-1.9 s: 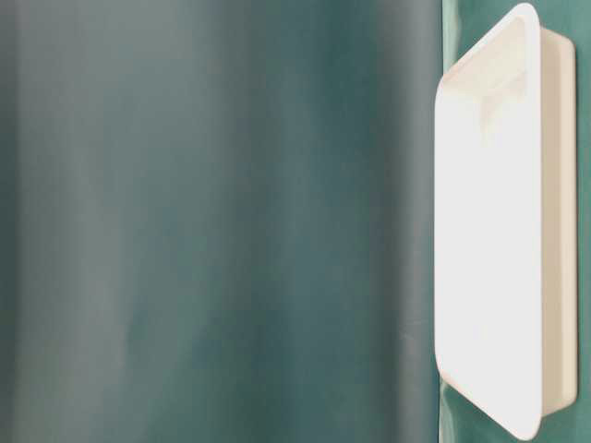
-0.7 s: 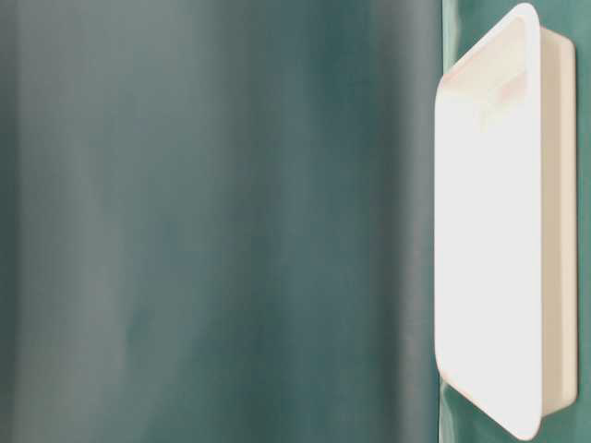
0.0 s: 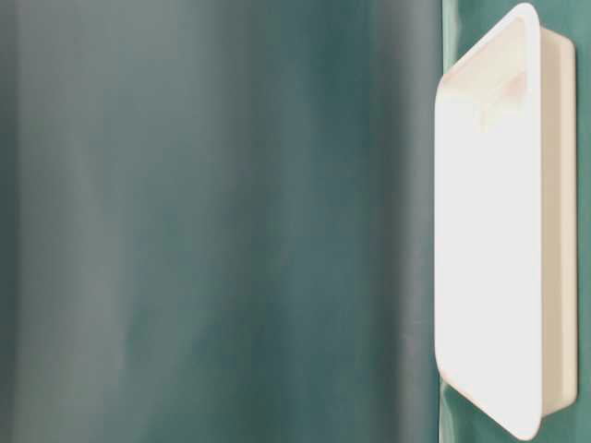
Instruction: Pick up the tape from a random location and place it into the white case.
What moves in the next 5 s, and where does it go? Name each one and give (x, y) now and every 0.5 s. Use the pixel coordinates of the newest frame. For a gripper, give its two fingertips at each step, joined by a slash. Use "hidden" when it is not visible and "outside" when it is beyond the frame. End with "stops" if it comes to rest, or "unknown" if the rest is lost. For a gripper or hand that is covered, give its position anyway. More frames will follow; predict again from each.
robot's left gripper: outside outside outside (115, 350)/(56, 421) (117, 165)/(57, 167) (119, 138)/(60, 127) (200, 139)/(166, 125) (267, 175)/(251, 163) (270, 182)/(256, 174) (272, 183)/(259, 175) (342, 188)/(357, 182)

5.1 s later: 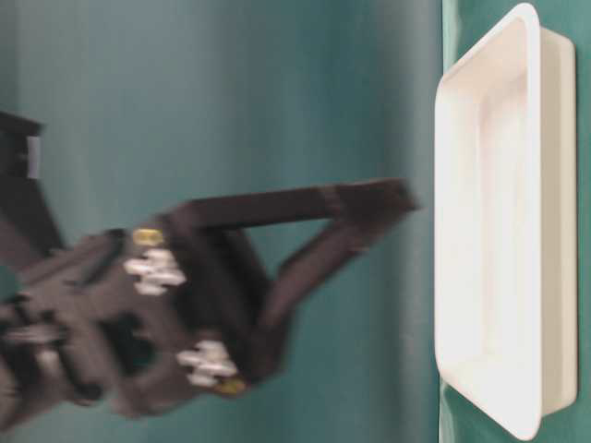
teal tape roll: hidden hidden hidden hidden hidden hidden (506, 235) (306, 253) (199, 258) stops
robot's left gripper: (373, 190)/(400, 185) (524, 187)/outside outside outside outside outside (530, 225)/(546, 226) (281, 248)/(279, 252) (178, 255)/(169, 261) stops

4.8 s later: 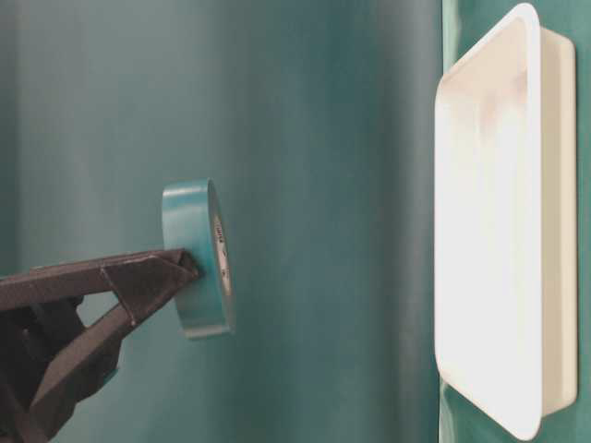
teal tape roll: (199, 259) (208, 250) (237, 234) (279, 222) (286, 229) (286, 229) (291, 227) (318, 223) (346, 219) (409, 219) (471, 223)
robot's left gripper: (175, 255)/(166, 260) (177, 254)/(169, 259) (226, 218)/(223, 217) (267, 215)/(268, 210) (272, 215)/(274, 210) (272, 215)/(273, 210) (272, 216)/(274, 211) (272, 216)/(273, 211) (299, 211)/(301, 205) (418, 208)/(424, 203) (477, 215)/(486, 209)

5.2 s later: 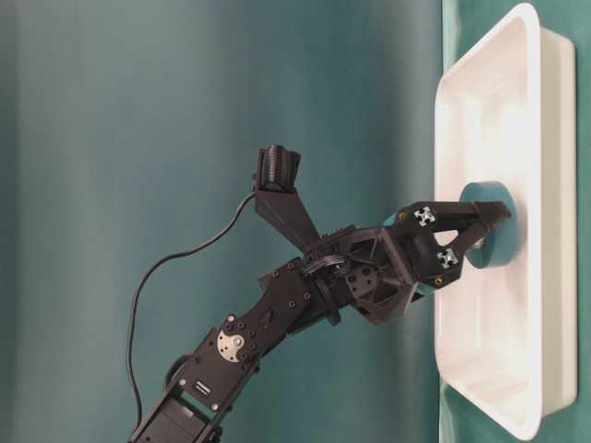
teal tape roll: (489, 224) (500, 227) (505, 228) stops
robot's left gripper: (484, 212)/(492, 207) (472, 223)/(510, 199) (451, 225)/(489, 198) (315, 220)/(329, 194) (312, 205)/(328, 184) (302, 199)/(319, 192) (204, 339)/(195, 367) outside outside stops

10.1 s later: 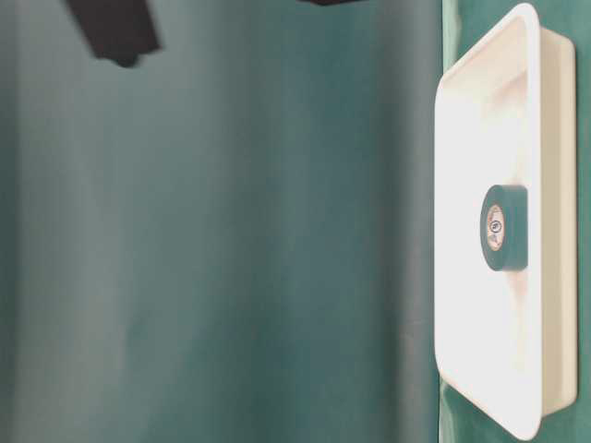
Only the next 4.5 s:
red tape roll: hidden hidden hidden hidden hidden (573, 9) (453, 8) (309, 3) (282, 1) (281, 1)

